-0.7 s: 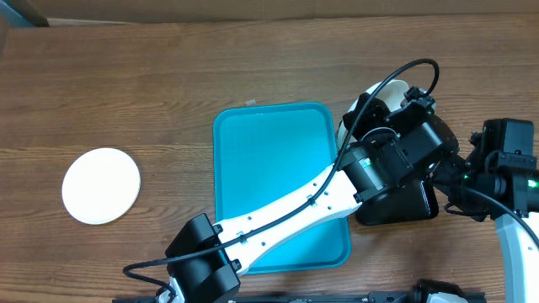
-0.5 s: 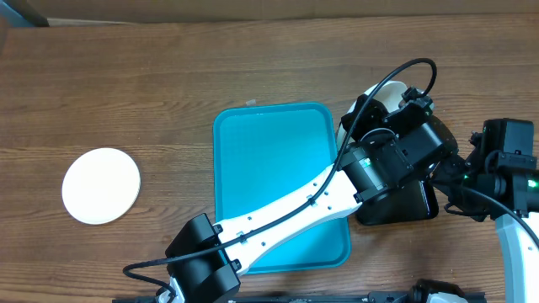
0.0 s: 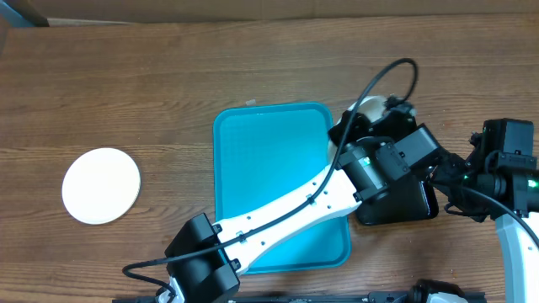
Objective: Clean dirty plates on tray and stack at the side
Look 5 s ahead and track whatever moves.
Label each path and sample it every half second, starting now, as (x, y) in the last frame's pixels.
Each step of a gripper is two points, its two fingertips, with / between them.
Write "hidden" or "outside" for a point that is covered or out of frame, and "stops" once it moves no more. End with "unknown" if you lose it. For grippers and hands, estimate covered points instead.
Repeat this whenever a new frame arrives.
white plate: (362, 133) (256, 128) (191, 138) (153, 158) (116, 177) (101, 185) stops
robot's left gripper: (344, 114)/(344, 114) (232, 117)/(232, 117) (92, 154)/(92, 154) (65, 216)/(65, 215) (85, 209)/(92, 189) (172, 146)/(199, 145) (215, 158)/(256, 181) (215, 157)/(257, 179) (218, 158)/(259, 179) stops
robot's right gripper: (418, 170)/(457, 197) (418, 170)/(457, 197) (418, 170)/(457, 197) (418, 170)/(457, 197) (418, 170)/(457, 197) (402, 168)/(440, 189) (380, 166)/(414, 177) (379, 168)/(413, 179) (397, 141)/(440, 132) (393, 182)/(437, 173) (388, 176)/(430, 167)

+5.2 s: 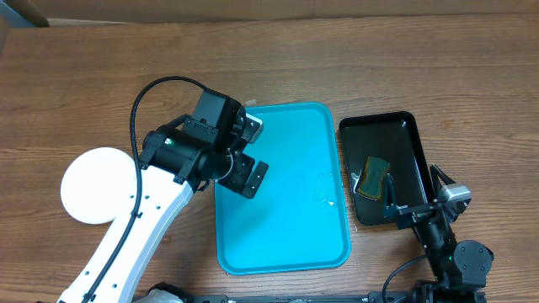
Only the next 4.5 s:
robot's left gripper: (221, 159)/(260, 179) (221, 159)/(260, 179) (208, 133)/(252, 155) (160, 150)/(211, 160) (150, 167)/(200, 173) (159, 170)/(206, 175) (165, 176)/(209, 181) stops

